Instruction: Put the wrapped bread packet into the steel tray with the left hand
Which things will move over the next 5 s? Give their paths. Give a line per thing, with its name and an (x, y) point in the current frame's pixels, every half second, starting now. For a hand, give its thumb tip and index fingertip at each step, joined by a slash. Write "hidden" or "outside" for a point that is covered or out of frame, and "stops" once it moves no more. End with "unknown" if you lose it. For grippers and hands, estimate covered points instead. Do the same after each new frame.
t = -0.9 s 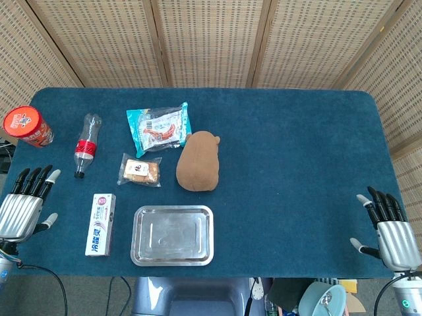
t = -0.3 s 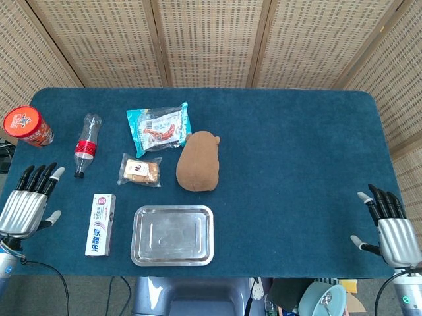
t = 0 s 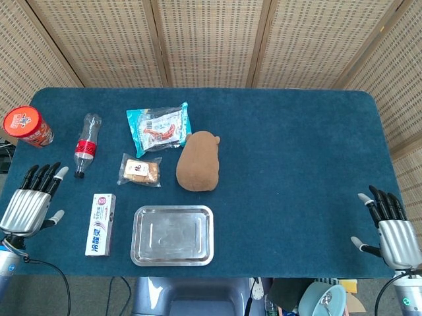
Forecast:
wrapped bread packet: (140, 171) (140, 171) (140, 171) (140, 171) (140, 171) (141, 171) (145, 173) (158, 186) (171, 205) (176, 229) (172, 231)
left robot hand: (63, 211)/(67, 168) (69, 204)/(74, 160) (94, 191)/(100, 152) (114, 191)/(120, 154) (125, 189)/(132, 154) (133, 184)/(137, 158) (138, 182)/(143, 159) (149, 195)/(156, 171) (160, 213)/(169, 190) (163, 237)/(174, 209) (131, 224)/(144, 187)
right robot hand: (352, 238)/(359, 194) (355, 235)/(362, 191) (354, 233)/(362, 190) (356, 234)/(364, 191) (358, 236)/(367, 194) (361, 240)/(370, 197) (361, 241)/(371, 198) (359, 237)/(368, 194) (359, 237)/(370, 194) (358, 241)/(369, 198) (359, 241)/(371, 198)

